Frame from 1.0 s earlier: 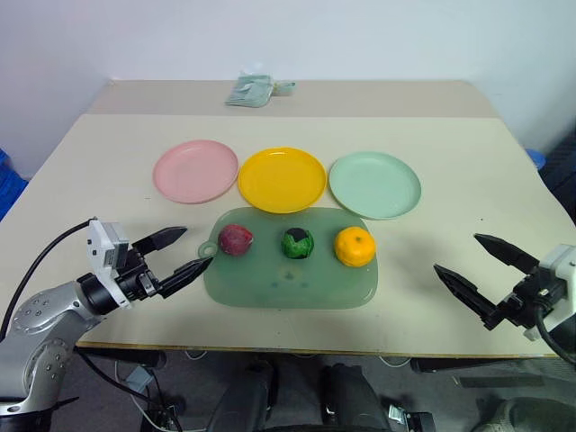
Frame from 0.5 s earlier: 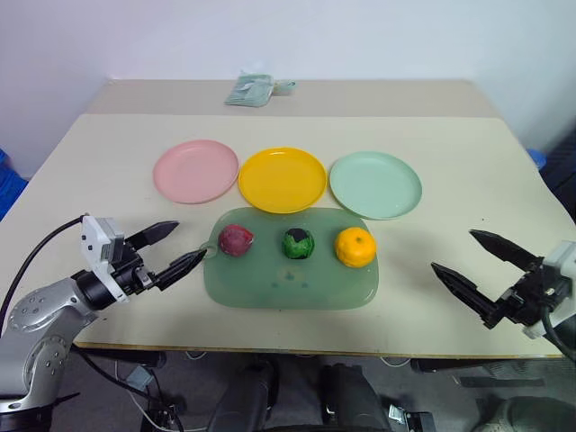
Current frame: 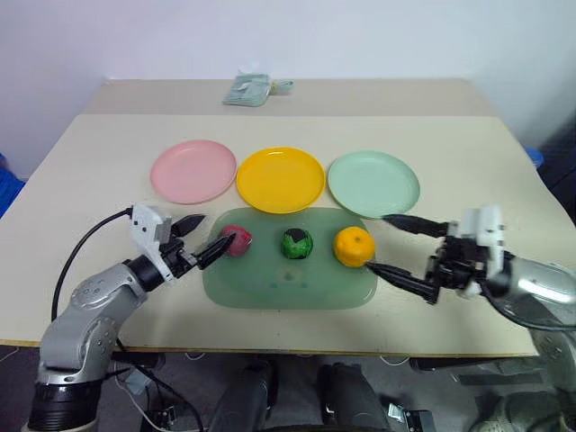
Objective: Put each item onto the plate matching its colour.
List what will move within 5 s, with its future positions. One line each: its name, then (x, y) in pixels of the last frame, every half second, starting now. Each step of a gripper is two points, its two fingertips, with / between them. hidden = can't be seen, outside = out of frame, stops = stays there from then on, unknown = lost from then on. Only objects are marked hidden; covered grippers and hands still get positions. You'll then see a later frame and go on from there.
red onion: (235, 239) (234, 235) (234, 231) (190, 149) (210, 159) (211, 154) (210, 154) (208, 154) (209, 154) (194, 157) (197, 156)
small green cabbage: (297, 243) (300, 243) (303, 243) (303, 243) (303, 243) (297, 241) (297, 241) (301, 224) (331, 136) (351, 153) (361, 163)
left gripper: (205, 215)/(236, 233) (213, 220)/(243, 234) (220, 224)/(250, 235) (178, 149)/(208, 146) (196, 155)/(225, 150) (199, 197)/(223, 218) (191, 237)/(195, 283) (197, 242)/(204, 289) (199, 240)/(209, 284) (205, 237)/(216, 281) (210, 237)/(221, 281)
right gripper: (381, 217)/(364, 264) (371, 208)/(353, 254) (361, 200)/(342, 244) (362, 181)/(340, 225) (359, 168)/(336, 211) (334, 184)/(314, 226) (298, 206)/(284, 245) (300, 204)/(289, 239) (328, 118)/(314, 143) (347, 139)/(334, 155) (359, 175)/(340, 200)

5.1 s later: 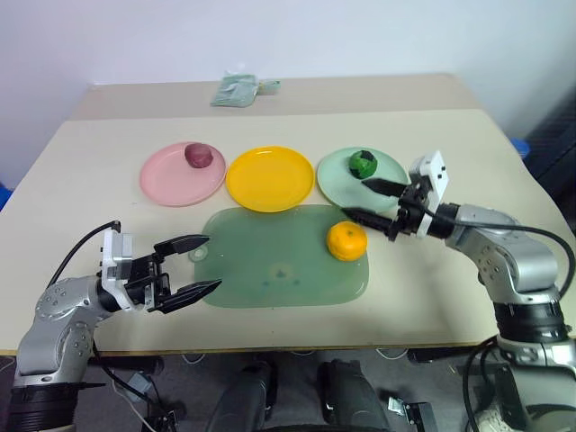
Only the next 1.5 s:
orange: (347, 241) (324, 220) (298, 195) (268, 167)
left gripper: (211, 237)/(222, 281) (212, 236)/(226, 277) (208, 235)/(226, 273) (202, 231)/(227, 264)
right gripper: (361, 182)/(340, 209) (332, 185)/(312, 211) (304, 171)/(282, 194) (275, 154)/(249, 175)

